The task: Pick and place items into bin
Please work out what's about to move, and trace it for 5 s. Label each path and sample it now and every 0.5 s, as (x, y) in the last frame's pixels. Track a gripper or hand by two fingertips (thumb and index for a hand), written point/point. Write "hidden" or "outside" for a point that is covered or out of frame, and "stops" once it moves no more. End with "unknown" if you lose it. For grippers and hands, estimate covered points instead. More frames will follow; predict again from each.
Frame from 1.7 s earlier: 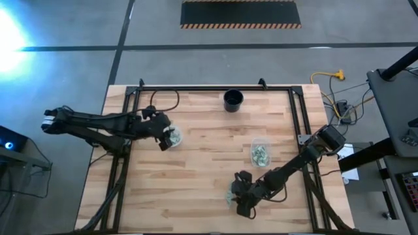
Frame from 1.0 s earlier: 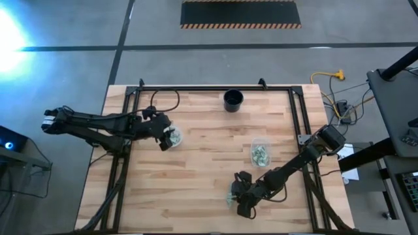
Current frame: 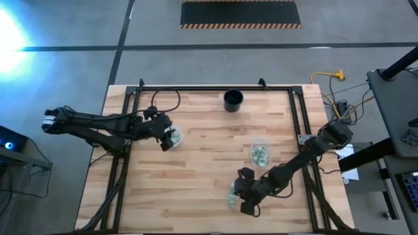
small cluster of silver screws: (233, 191) (233, 192) (233, 192) (233, 192) (236, 188) (239, 183) hidden hidden hidden hidden hidden
robot's right gripper: (234, 194)/(234, 194) (229, 195)/(229, 190) (231, 193)/(232, 185) (232, 194)/(233, 185) (236, 187)/(236, 183) (243, 178)/(244, 175) (240, 185)/(239, 177) (243, 189)/(239, 179) (243, 187)/(240, 177) (242, 189)/(240, 180) (241, 184)/(241, 183)

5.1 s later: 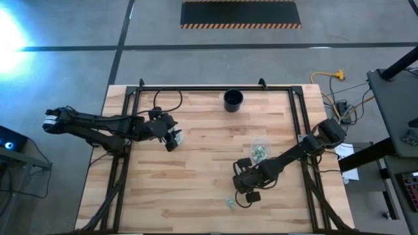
robot's right gripper: (241, 183)/(241, 183) (243, 175)/(243, 175) (260, 160)/(260, 160) (260, 157)/(261, 154) (244, 179)/(244, 172) (234, 200)/(233, 193) (233, 205)/(233, 198) (232, 203)/(232, 196) (231, 202)/(231, 196) (230, 202)/(231, 195) (229, 204)/(229, 198)

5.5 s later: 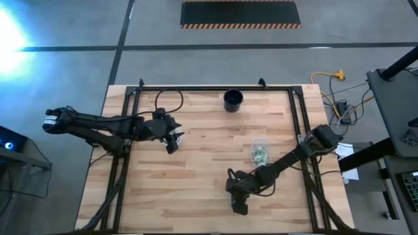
robot's right gripper: (234, 201)/(234, 199) (237, 195)/(237, 195) (242, 179)/(242, 179) (259, 154)/(259, 154) (248, 166)/(247, 161) (245, 170)/(243, 162) (245, 170)/(242, 163) (246, 171)/(243, 164) (246, 171)/(243, 164) (244, 173)/(241, 166) (246, 171)/(244, 168)

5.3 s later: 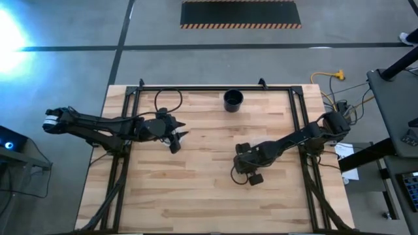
human hand: outside outside outside outside outside (143, 2)/(147, 6) (103, 50)/(109, 54) (54, 111)/(61, 114) (1, 167)/(6, 169) outside outside
robot's left gripper: (185, 124)/(188, 131) (185, 124)/(188, 131) (185, 124)/(187, 131) (185, 124)/(188, 130) (186, 124)/(189, 130) (193, 119)/(195, 125) (186, 120)/(187, 127) (169, 122)/(170, 129) (162, 128)/(162, 135) (158, 129)/(158, 137) (158, 130)/(158, 137)
robot's right gripper: (243, 169)/(243, 168) (235, 170)/(235, 170) (240, 163)/(240, 163) (261, 154)/(261, 154) (261, 153)/(262, 149) (251, 155)/(252, 149) (260, 135)/(260, 128) (272, 144)/(271, 138) (280, 147)/(277, 141) (281, 143)/(279, 138) (271, 142)/(270, 137)

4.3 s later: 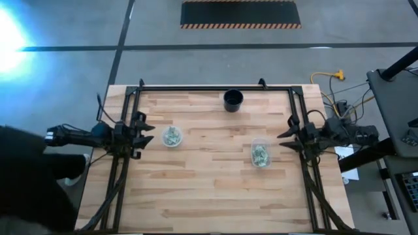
robot's left gripper: (159, 130)/(158, 137) (159, 130)/(158, 137) (156, 129)/(156, 137) (152, 131)/(152, 139) (159, 136)/(158, 144) (161, 139)/(160, 147) (164, 143)/(162, 150) (166, 146)/(164, 153) stops
robot's right gripper: (278, 145)/(276, 139) (273, 144)/(271, 138) (270, 138)/(269, 132) (270, 132)/(269, 127) (265, 138)/(265, 134) (264, 142)/(264, 138) stops

